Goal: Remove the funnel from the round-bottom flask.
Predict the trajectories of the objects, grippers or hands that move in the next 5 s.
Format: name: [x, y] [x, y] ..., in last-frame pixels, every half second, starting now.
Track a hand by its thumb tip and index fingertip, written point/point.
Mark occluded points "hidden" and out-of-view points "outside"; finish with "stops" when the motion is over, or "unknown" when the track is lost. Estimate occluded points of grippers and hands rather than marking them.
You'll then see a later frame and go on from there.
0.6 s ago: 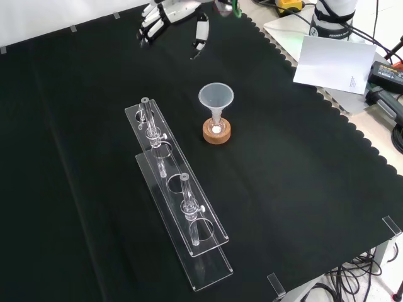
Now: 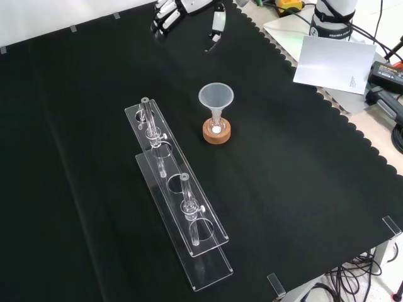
white five-fingered robot hand: [207, 51]/[157, 39] [227, 57]/[174, 49] [246, 65]/[189, 61] [256, 81]/[194, 79] [254, 91]/[193, 91] [251, 98]/[192, 100] [246, 102]/[188, 105] [242, 105]/[185, 107] [238, 106]/[184, 109] [236, 106]/[191, 109] [234, 102]/[195, 103]

